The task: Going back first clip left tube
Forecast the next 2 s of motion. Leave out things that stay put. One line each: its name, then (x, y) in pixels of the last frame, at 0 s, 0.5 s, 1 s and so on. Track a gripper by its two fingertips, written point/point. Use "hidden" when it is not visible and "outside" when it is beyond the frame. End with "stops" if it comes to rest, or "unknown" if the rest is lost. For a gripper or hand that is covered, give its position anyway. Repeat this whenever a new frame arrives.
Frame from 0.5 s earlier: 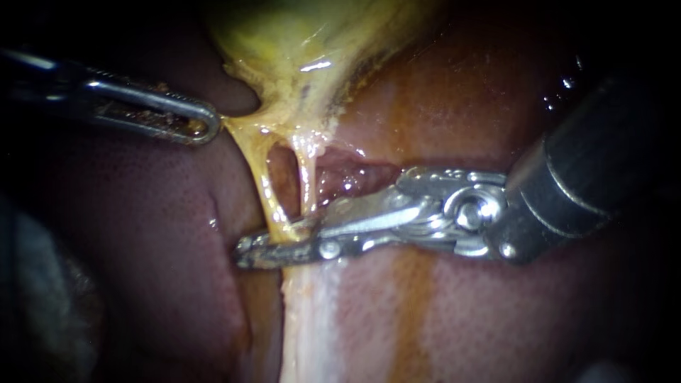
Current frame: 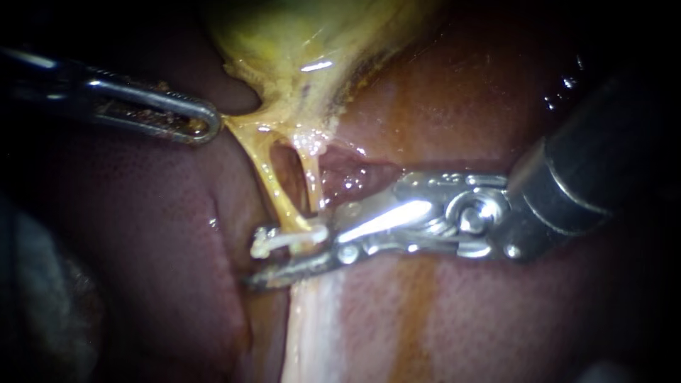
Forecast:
white surgical clip: (288, 239) (277, 242) (277, 242) (284, 248) (298, 266)
gallbladder with duct and artery: (315, 80) (314, 80) (313, 80) (316, 85) (322, 96)
left gripper: (220, 121)/(216, 130) (219, 120)/(215, 129) (219, 120)/(215, 129) (234, 126)/(230, 134) (279, 146)/(273, 155)
right gripper: (259, 234)/(244, 282) (278, 190)/(260, 251) (384, 176)/(379, 249) (421, 169)/(419, 243) (422, 169)/(420, 244)

